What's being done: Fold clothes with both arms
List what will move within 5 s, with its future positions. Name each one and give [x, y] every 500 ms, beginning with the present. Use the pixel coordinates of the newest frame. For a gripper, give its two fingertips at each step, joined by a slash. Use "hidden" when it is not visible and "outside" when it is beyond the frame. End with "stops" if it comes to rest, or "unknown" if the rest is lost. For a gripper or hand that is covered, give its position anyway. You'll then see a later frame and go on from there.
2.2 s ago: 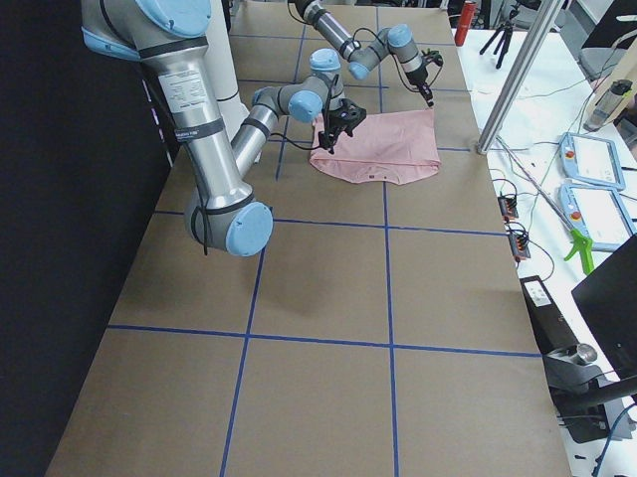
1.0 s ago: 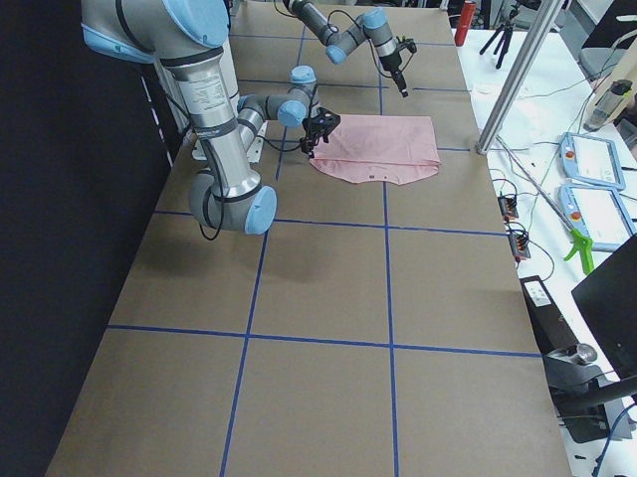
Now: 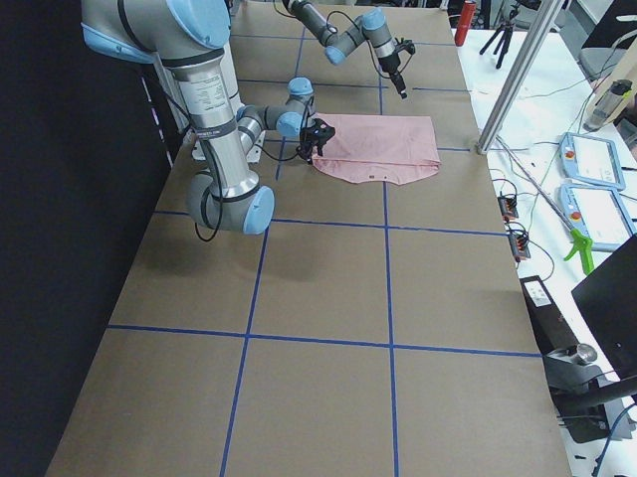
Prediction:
robot's left gripper: [402, 95]/[405, 99] [401, 95]/[405, 100] [388, 103]/[392, 106] [333, 107]/[338, 111] [307, 112]/[312, 118] [302, 114]/[307, 121] [298, 117]/[302, 123] [300, 118]/[303, 123] stops
robot's right gripper: [321, 156]/[312, 164] [317, 159]/[316, 160] [315, 156]/[315, 157] [310, 157]/[309, 157] stops

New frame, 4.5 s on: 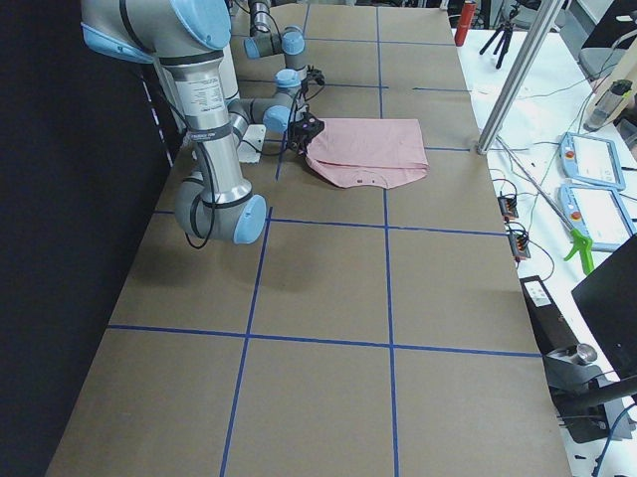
pink shirt: [367, 152] [364, 153] [362, 153] [373, 154] [380, 155] [383, 155] stops
robot's left gripper: [302, 119]/[305, 123] [303, 119]/[303, 119] [308, 104]/[308, 104] [356, 98]/[356, 98] [383, 100]/[383, 100] [396, 107]/[396, 107] [417, 108]/[418, 108] [420, 96]/[422, 100] [409, 68]/[409, 72] [403, 23]/[400, 27] outside/[388, 3]
robot's right gripper: [305, 155]/[305, 156] [305, 154]/[305, 155] [304, 146]/[304, 146] [354, 137]/[353, 138] [391, 140]/[390, 140] [405, 144]/[404, 144] [424, 155]/[419, 159] [443, 155]/[427, 171] [438, 205]/[430, 228] [427, 282]/[428, 313] [401, 319]/[403, 354]

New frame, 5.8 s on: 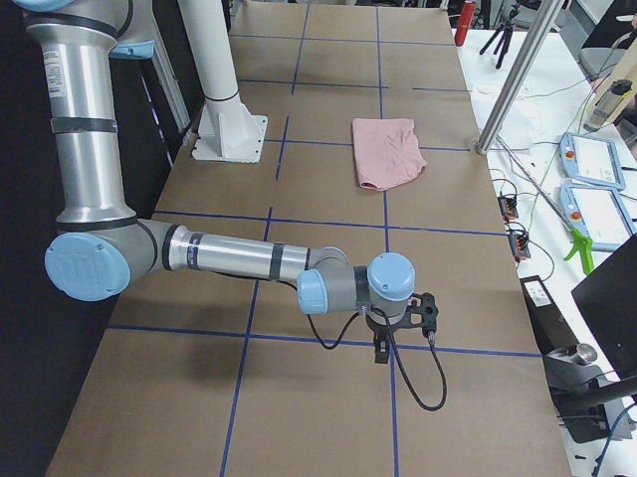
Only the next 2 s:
robot's right gripper: [380, 318]/[380, 354] [372, 302]/[371, 336] [362, 292]/[364, 326] stops

